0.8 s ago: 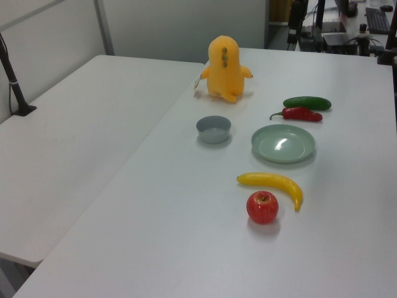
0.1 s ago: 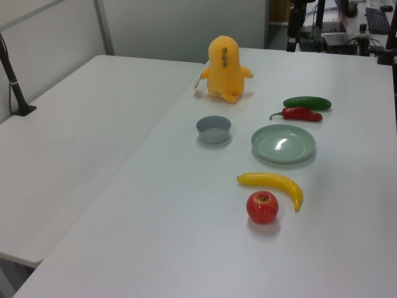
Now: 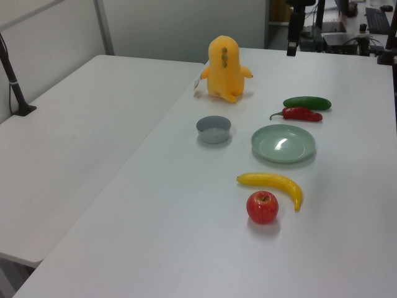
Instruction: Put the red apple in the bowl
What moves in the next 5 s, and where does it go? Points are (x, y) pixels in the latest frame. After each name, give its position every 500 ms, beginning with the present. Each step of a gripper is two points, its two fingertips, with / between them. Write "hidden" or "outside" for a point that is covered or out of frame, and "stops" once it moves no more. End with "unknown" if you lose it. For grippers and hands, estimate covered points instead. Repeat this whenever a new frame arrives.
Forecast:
red apple: (262, 207) (262, 207) (262, 207) (262, 207) (262, 207) (262, 207) (261, 205) (258, 202) (244, 166) (235, 128) (225, 100)
gripper: (293, 46)/(290, 55) (296, 86)/(296, 100) (287, 142)/(288, 160) (277, 165)/(276, 184) (277, 164)/(276, 183) (272, 185)/(271, 206) (263, 193)/(262, 215) (261, 194)/(260, 214) (247, 159)/(243, 177) (241, 106)/(237, 120) (230, 94)/(225, 107)

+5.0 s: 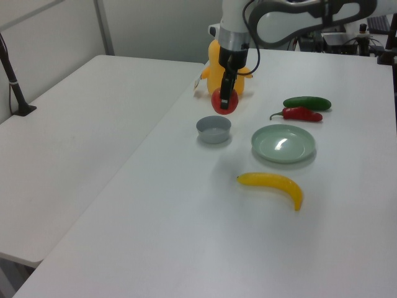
red apple: (225, 101) (212, 104) (209, 108) (210, 115) (213, 122) (216, 127) stops
gripper: (229, 95)/(224, 108) (216, 98)/(211, 111) (213, 103)/(207, 115) (216, 113)/(210, 126) (217, 112)/(210, 127) (215, 109)/(208, 124) (224, 78)/(216, 92) (265, 36)/(257, 47) (303, 17)/(293, 25) (316, 26)/(306, 35) (302, 38)/(295, 47)

